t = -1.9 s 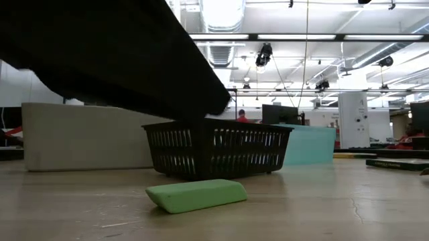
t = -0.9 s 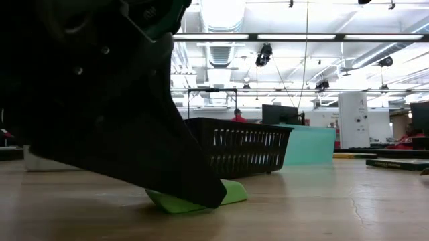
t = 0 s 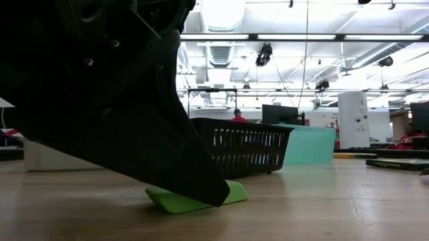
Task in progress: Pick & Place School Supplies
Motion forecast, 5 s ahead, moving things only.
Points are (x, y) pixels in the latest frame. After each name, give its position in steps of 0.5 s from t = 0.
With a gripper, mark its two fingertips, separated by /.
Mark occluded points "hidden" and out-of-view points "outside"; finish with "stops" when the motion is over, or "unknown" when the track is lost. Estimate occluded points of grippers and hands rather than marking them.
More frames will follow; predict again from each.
green eraser: (196, 195) (198, 194) (198, 194) (188, 191) (186, 145) (179, 29) (201, 33) (195, 80) (187, 121) hidden hidden
left gripper: (224, 200)/(193, 188) (219, 199)/(203, 192) (220, 199)/(204, 192) (208, 194)/(193, 188) (208, 145)/(192, 144) (197, 22)/(184, 28) (213, 28)/(200, 33) (205, 79)/(194, 82) (197, 121)/(186, 123) (202, 130)/(187, 133) (209, 125)/(192, 131)

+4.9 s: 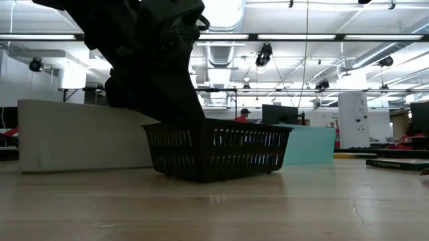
left gripper: (208, 131)/(190, 136) (214, 98)/(202, 109) (229, 10)/(211, 7) outside outside outside outside outside outside outside outside

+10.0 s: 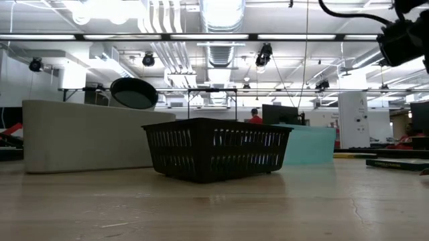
yellow and green crayon box: (426, 172) (426, 172) (426, 172) (426, 172) (426, 172) (426, 173) (426, 175) (425, 171) (421, 147) (418, 122) (373, 81)
right gripper: outside outside outside outside outside outside outside outside outside (410, 80)/(413, 83) (369, 45)/(372, 48)

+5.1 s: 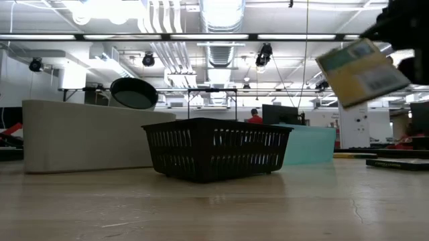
yellow and green crayon box: (362, 72) (336, 73) (310, 74) (296, 92) (282, 116) (278, 133) (279, 135) (281, 138) (283, 144) (284, 153) hidden
right gripper: (359, 36)/(362, 39) (337, 40)/(340, 43) (315, 45)/(317, 47) (298, 64)/(300, 66) (282, 91)/(284, 93) (274, 109)/(276, 112) (275, 111)/(278, 114) (277, 114)/(280, 117) (279, 119)/(284, 122) (278, 116)/(289, 121) (280, 93)/(287, 103)

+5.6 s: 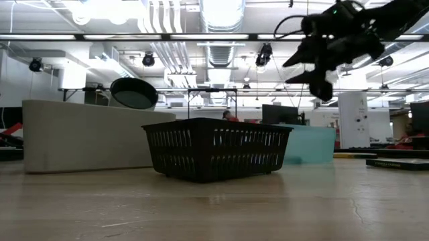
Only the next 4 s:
right gripper: (282, 66)/(284, 82) (311, 26)/(310, 46) (322, 24)/(321, 42) (333, 22)/(331, 38) (349, 32)/(349, 47) (368, 50)/(371, 65) (387, 69)/(393, 84) (391, 86)/(399, 97) (368, 59)/(370, 71)

